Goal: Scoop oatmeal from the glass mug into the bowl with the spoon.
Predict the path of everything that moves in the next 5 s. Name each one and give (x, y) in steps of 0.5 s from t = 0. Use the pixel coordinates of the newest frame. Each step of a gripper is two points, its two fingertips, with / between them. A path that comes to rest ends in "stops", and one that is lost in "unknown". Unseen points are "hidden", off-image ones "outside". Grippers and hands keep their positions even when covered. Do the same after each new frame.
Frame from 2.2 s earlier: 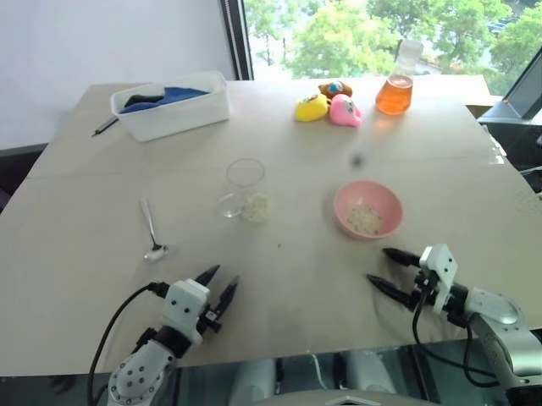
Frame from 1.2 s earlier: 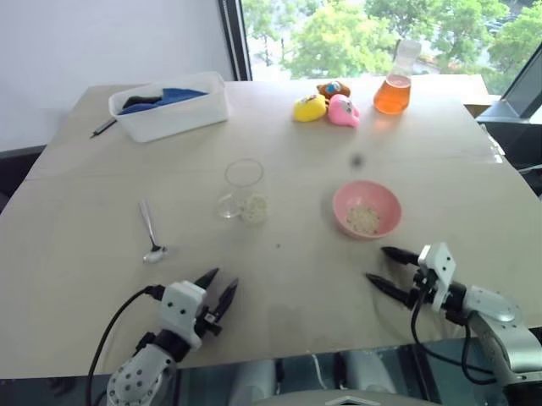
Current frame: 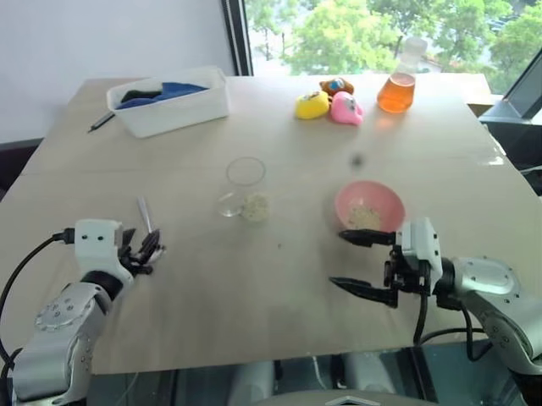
metal spoon: (152, 234) (153, 233) (152, 230) (144, 235) (146, 208) (192, 174) (274, 219) (295, 236) (297, 242) (299, 235) (314, 215)
left gripper: (135, 228)/(158, 230) (143, 232)/(164, 232) (150, 232)/(164, 231) (142, 239)/(148, 239) (144, 211)/(151, 212) (188, 174)/(196, 176) (268, 219)/(274, 224) (291, 236)/(295, 241) (294, 243)/(297, 248) (279, 234)/(291, 250) (226, 220)/(257, 246)
right gripper: (338, 233)/(329, 278) (338, 231)/(329, 275) (338, 226)/(328, 267) (338, 222)/(328, 262) (341, 212)/(329, 250) (340, 194)/(326, 222) (328, 184)/(312, 197) (320, 191)/(308, 200) (316, 198)/(310, 201) (319, 192)/(314, 196) (337, 176)/(333, 179)

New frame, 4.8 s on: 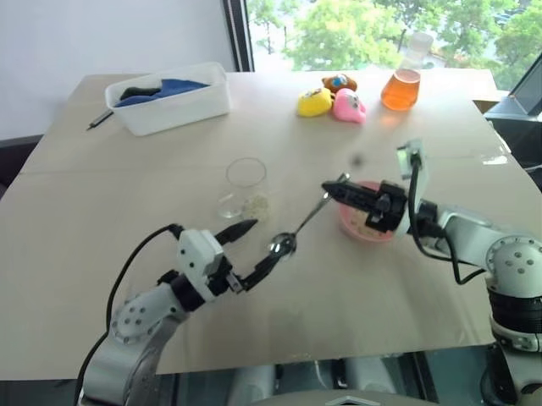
metal spoon: (303, 222) (330, 203) (333, 199) (332, 197) (328, 197) (328, 198) (322, 188) (304, 163) (290, 168) (284, 187) (284, 188)
glass mug: (246, 192) (246, 192) (246, 192) (246, 192) (247, 195) (248, 201) (252, 202) (259, 198) (266, 193) (272, 191) (274, 192)
left gripper: (257, 220)/(282, 252) (180, 220)/(220, 236) (190, 202)/(227, 217) (195, 186)/(231, 201) (204, 178)/(231, 191) (220, 179)/(231, 185) (228, 177)/(234, 181) (237, 173)/(242, 177) (246, 169)/(251, 172) (252, 164)/(256, 168) (254, 164)/(258, 168)
right gripper: (326, 182)/(322, 185) (353, 167)/(349, 170) (355, 164)/(351, 167) (353, 163)/(349, 165) (351, 163)/(346, 165) (351, 163)/(346, 166) (345, 151)/(341, 154) (329, 121)/(324, 124) (311, 126)/(306, 129) (296, 151)/(291, 154) (294, 151)/(289, 155)

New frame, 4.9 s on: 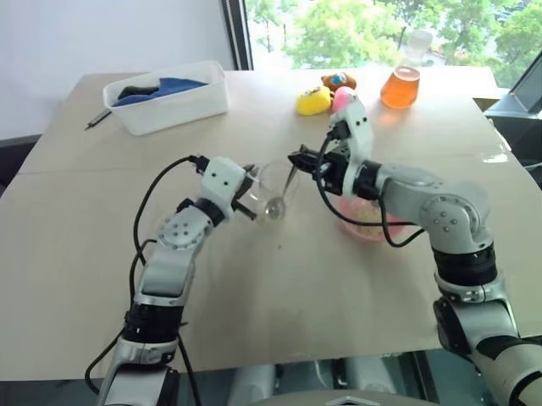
metal spoon: (284, 189) (284, 184) (295, 172) (306, 165) (322, 149) (329, 142) (343, 134) (378, 135) (412, 160) (408, 186) (402, 184)
glass mug: (274, 192) (274, 193) (275, 193) (279, 191) (287, 184) (294, 179) (297, 173) (309, 178) (315, 180) stops
left gripper: (253, 164)/(257, 168) (255, 165)/(258, 169) (256, 165)/(260, 169) (260, 162)/(263, 167) (267, 160)/(270, 164) (274, 151)/(277, 156) (277, 148)/(280, 153) (290, 149)/(292, 155) (298, 150)/(300, 156) (298, 154)/(300, 159) (294, 155)/(297, 160)
right gripper: (293, 153)/(288, 156) (296, 145)/(291, 147) (317, 132)/(311, 135) (340, 122)/(335, 125) (361, 114)/(356, 118) (370, 114)/(366, 118) (390, 107)/(384, 111) (428, 114)/(423, 118) (463, 141)/(458, 145) (447, 157)/(442, 160) (427, 149)/(422, 152)

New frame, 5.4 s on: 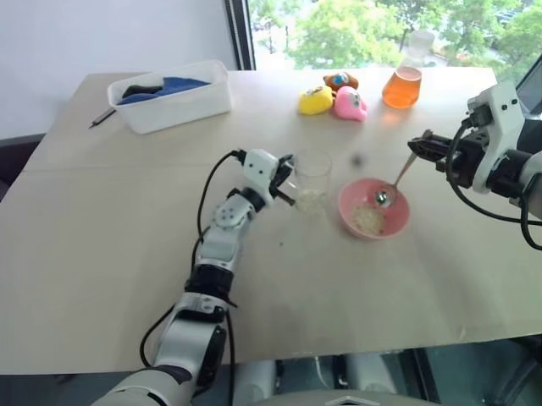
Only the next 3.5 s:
metal spoon: (398, 178) (395, 175) (372, 134) (335, 137) (312, 170) (294, 178) (288, 180) (289, 180)
glass mug: (310, 182) (309, 183) (308, 183) (303, 182) (299, 181) (284, 182) (277, 183) (278, 183)
left gripper: (291, 155)/(294, 160) (290, 156)/(292, 161) (289, 156)/(292, 161) (286, 155)/(289, 160) (281, 156)/(285, 161) (265, 160)/(269, 165) (249, 169)/(263, 181) (242, 186)/(264, 200)
right gripper: (412, 140)/(407, 143) (412, 137)/(407, 140) (401, 88)/(396, 92) (359, 93)/(353, 97) (345, 100)/(336, 105) (386, 90)/(377, 94) (403, 107)/(394, 113) (387, 147)/(377, 157)

